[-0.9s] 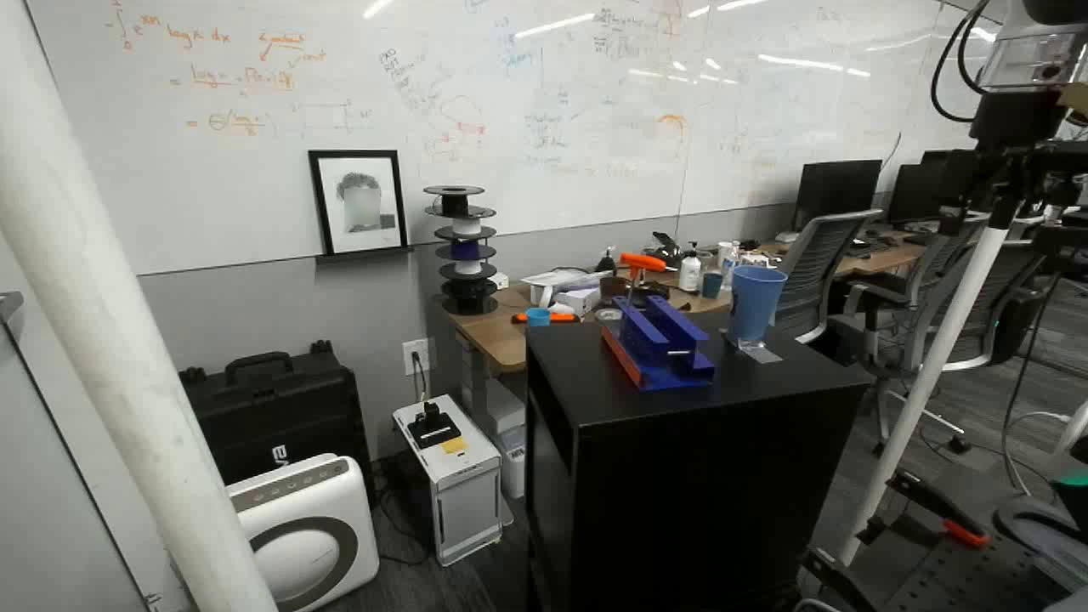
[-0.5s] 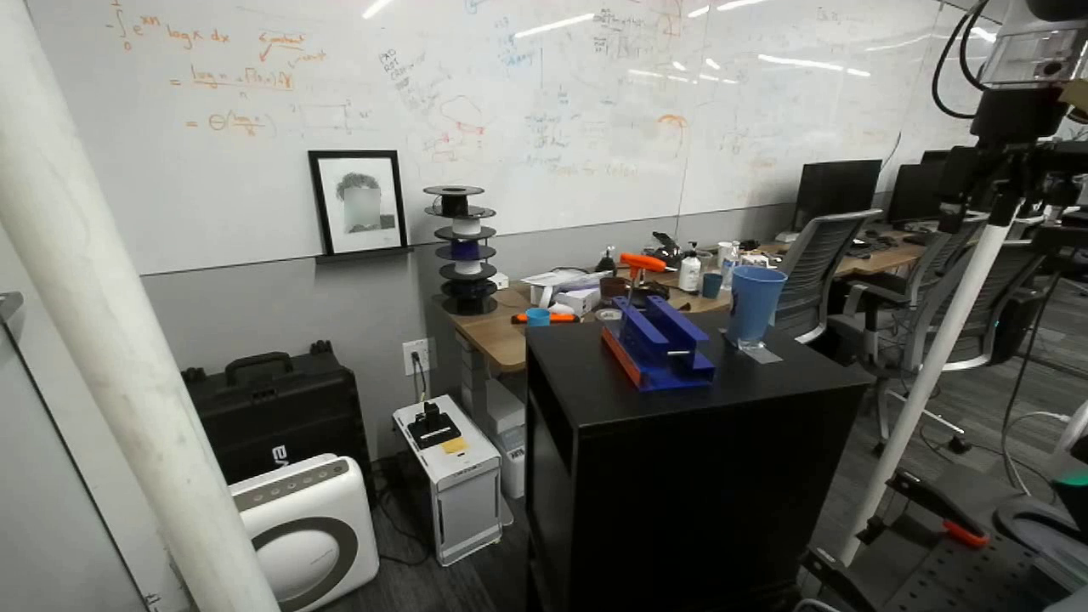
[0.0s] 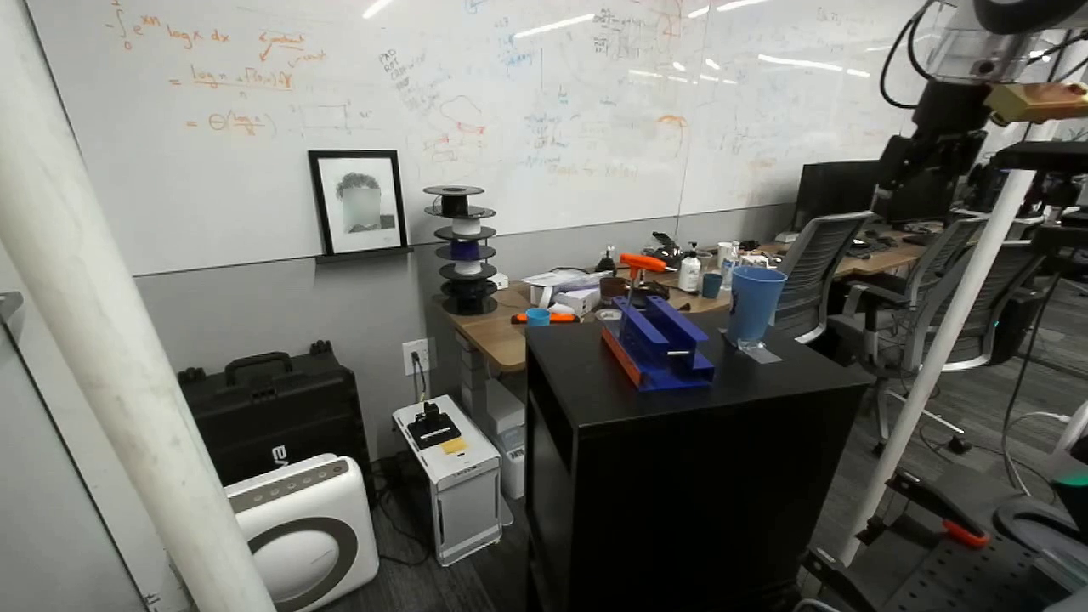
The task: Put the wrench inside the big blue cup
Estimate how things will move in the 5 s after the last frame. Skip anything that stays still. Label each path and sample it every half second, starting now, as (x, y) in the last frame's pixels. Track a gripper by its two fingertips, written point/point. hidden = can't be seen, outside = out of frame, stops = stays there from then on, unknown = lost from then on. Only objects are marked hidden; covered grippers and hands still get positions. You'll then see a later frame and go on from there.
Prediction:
orange T-handle wrench: (639, 279) (639, 279) (639, 279) (639, 279) (639, 279) (639, 279) (639, 280) (652, 269) (665, 228) (718, 191) (760, 217)
gripper: (927, 209)/(883, 218) (768, 194)/(732, 198) (684, 227)/(656, 227) (652, 240)/(628, 250) (626, 245)/(604, 258) (633, 262)/(614, 277) (631, 279)/(624, 284) (640, 275)/(636, 278) (653, 233)/(650, 236) (710, 190)/(705, 192) (762, 216)/(756, 218)

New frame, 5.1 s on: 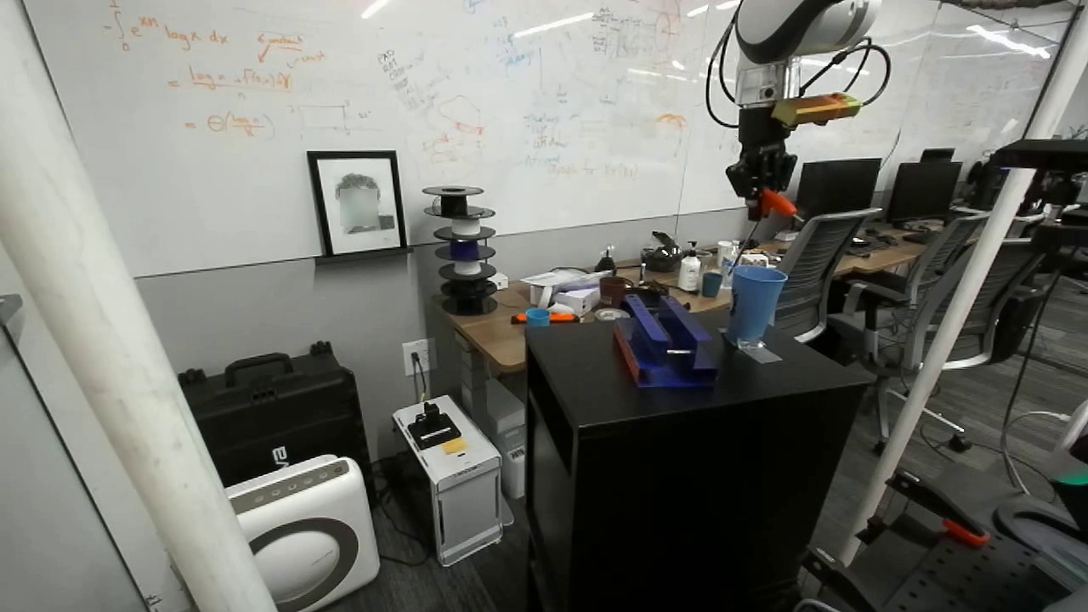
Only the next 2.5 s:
orange T-handle wrench: (765, 221) (759, 215) (762, 203) (771, 202) (781, 210) (791, 218)
gripper: (763, 220)/(757, 222) (757, 221)/(750, 223) (758, 198)/(751, 199) (776, 203)/(768, 204) (800, 204)/(792, 205) (801, 214)/(793, 215)

